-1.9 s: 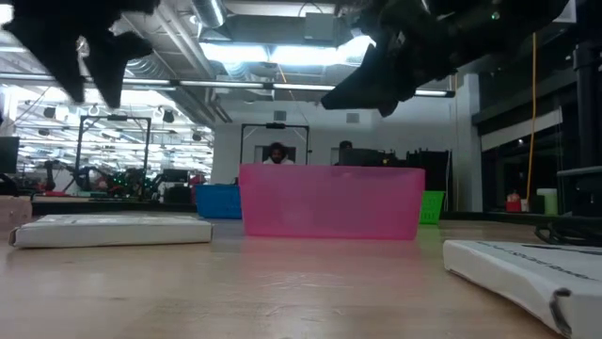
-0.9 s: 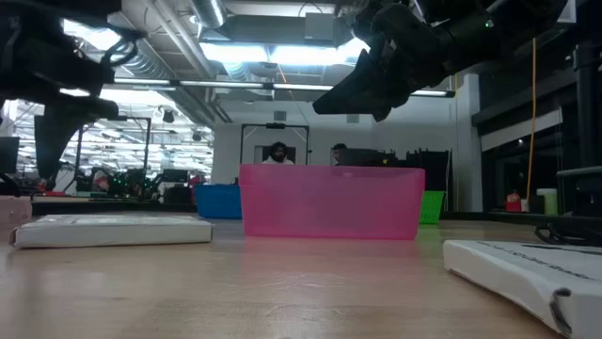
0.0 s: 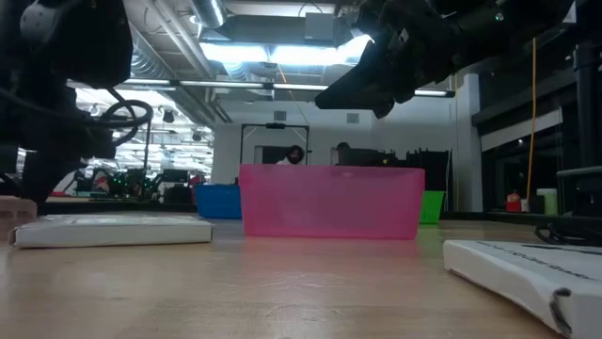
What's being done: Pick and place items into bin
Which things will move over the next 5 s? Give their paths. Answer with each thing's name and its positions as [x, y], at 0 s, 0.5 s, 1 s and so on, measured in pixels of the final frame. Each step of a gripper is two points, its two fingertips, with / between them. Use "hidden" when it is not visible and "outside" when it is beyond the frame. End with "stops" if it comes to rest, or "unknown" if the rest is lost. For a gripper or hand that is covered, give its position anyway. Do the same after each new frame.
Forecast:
small pinkish-white box: [12, 215] [16, 206] [40, 163] [108, 101] [175, 39] [196, 46] [217, 106] [222, 117] [223, 129] [228, 153] [233, 173]
robot's left gripper: [19, 221]/outside [12, 220]/outside [68, 171]/[26, 170] [161, 87]/[133, 78] [199, 52]/[176, 37] [217, 60]/[201, 46] [231, 113]/[229, 111] [226, 120]/[233, 120] [227, 133]/[236, 133] [232, 149]/[239, 151] [236, 171]/[243, 173]
robot's right gripper: [316, 98]/[316, 98] [316, 98]/[316, 98] [317, 101]/[317, 101] [322, 108]/[322, 108] [328, 99]/[328, 99] [330, 97]/[330, 97] [329, 99]/[329, 100] [321, 111]/[321, 111] [315, 116]/[315, 116] [318, 128]/[318, 128] [320, 134]/[320, 134]

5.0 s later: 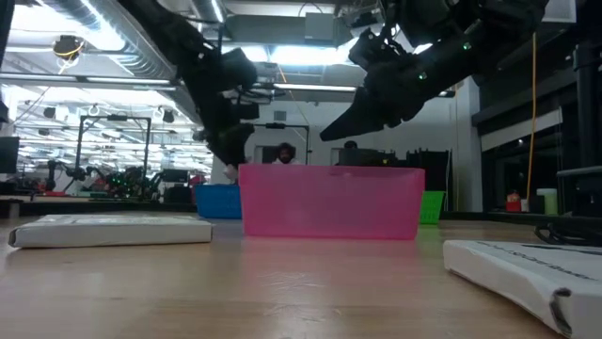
robot's left gripper: [236, 171]/[243, 173] [233, 190]/[239, 194] [232, 190]/[239, 194] [241, 169]/[247, 171] [248, 73]/[249, 72] [227, 62]/[227, 62] [191, 28]/[191, 27] [93, 76]/[93, 75] [55, 125]/[54, 125] [36, 186]/[36, 186] [60, 189]/[59, 189]
robot's right gripper: [320, 134]/[320, 134] [321, 135]/[321, 135] [321, 135]/[321, 135] [321, 135]/[321, 135] [319, 133]/[320, 133] [316, 110]/[316, 110] [323, 51]/[323, 51] [318, 14]/[318, 14] [244, 86]/[244, 86] [222, 63]/[221, 64] [233, 79]/[233, 73]

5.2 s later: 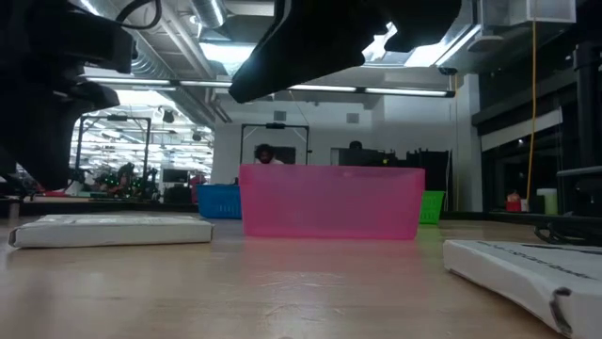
flat white cardboard box: [112, 231] [111, 230] [110, 230] [113, 228] [116, 227] [117, 227] [117, 226] [122, 227] [141, 223] [131, 213] [101, 200]
robot's left gripper: [58, 189]/[57, 190] [53, 202]/[53, 202] [50, 220]/[50, 220] [50, 224]/[50, 224] [50, 226]/[49, 226] [49, 226]/[49, 226] [48, 226]/[48, 227] [47, 238]/[46, 238] [45, 239]/[45, 239] [46, 236]/[45, 236] [50, 153]/[50, 153]
robot's right gripper: [236, 82]/[235, 76] [235, 83]/[236, 77] [235, 82]/[236, 78] [234, 87]/[235, 82] [192, 157]/[200, 132] [171, 228]/[175, 186] [184, 235]/[186, 196] [190, 245]/[190, 208] [195, 244]/[193, 216] [180, 215]/[180, 212] [171, 205]/[171, 203]

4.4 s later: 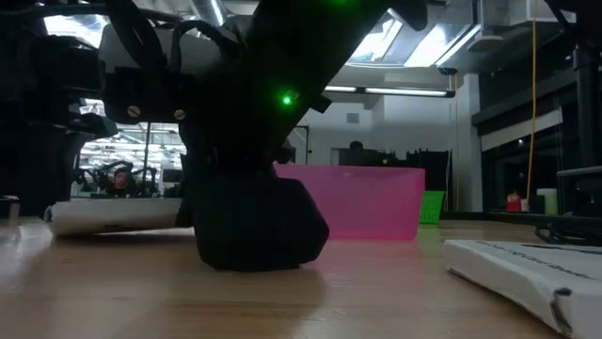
flat white cardboard box: [137, 216] [107, 203] [127, 166] [220, 92] [313, 19] [345, 55] [376, 91] [388, 119] [388, 129] [388, 151] [393, 162]
robot's left gripper: [45, 238]/[44, 238] [47, 173]/[47, 173] [69, 88]/[69, 88] [95, 81]/[95, 81] [129, 46]/[129, 46] [172, 78]/[171, 78] [214, 91]/[214, 91] stops
robot's right gripper: [180, 218]/[179, 212] [173, 207]/[173, 204] [155, 121]/[155, 120] [277, 14]/[277, 14] outside [381, 46]/[381, 46] [396, 86]/[396, 86] [391, 105]/[392, 106] [391, 114]/[392, 114] [385, 138]/[386, 138] [392, 144]/[393, 144]

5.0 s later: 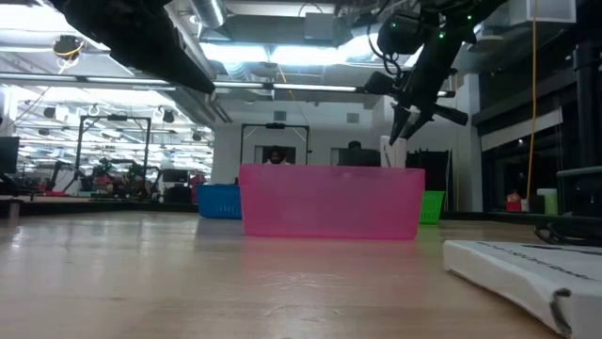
flat white cardboard box: [393, 162] [393, 173] [391, 184] [391, 189] hidden hidden hidden hidden hidden hidden hidden
robot's left gripper: [213, 92]/[213, 91] [213, 92]/[213, 91] [213, 92]/[213, 91] [213, 91]/[213, 91] [213, 91]/[213, 91] [213, 91]/[213, 91] [213, 91]/[213, 91] [211, 91]/[211, 91] [218, 94]/[218, 94] [239, 82]/[239, 82] [245, 93]/[245, 93]
robot's right gripper: [392, 144]/[393, 144] [391, 153]/[392, 153] [387, 166]/[387, 166] [387, 170]/[389, 171] [390, 172]/[395, 174] [397, 180]/[407, 182] [395, 161]/[405, 162] [370, 120]/[375, 122] [392, 104]/[393, 104] [463, 116]/[463, 116] [510, 136]/[510, 136]

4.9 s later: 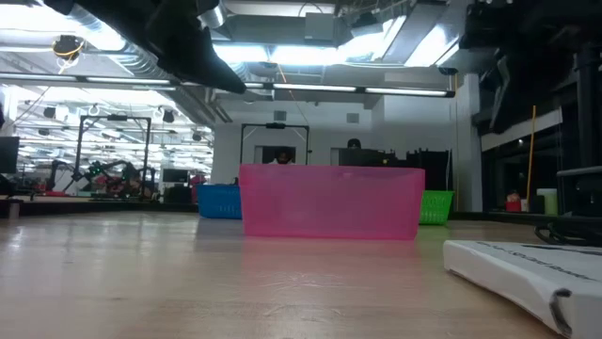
coiled black cable: [576, 234] [576, 234] [576, 234] [576, 234] [576, 234] [576, 234] [569, 233] [566, 231] [559, 183] [503, 105] [444, 41]
robot's right gripper: [497, 130]/[497, 130] [594, 143]/[594, 143] outside outside/[598, 165] outside/[588, 208] outside outside outside [541, 169]/[538, 170] [466, 66]/[465, 67] [440, 39]/[440, 40]

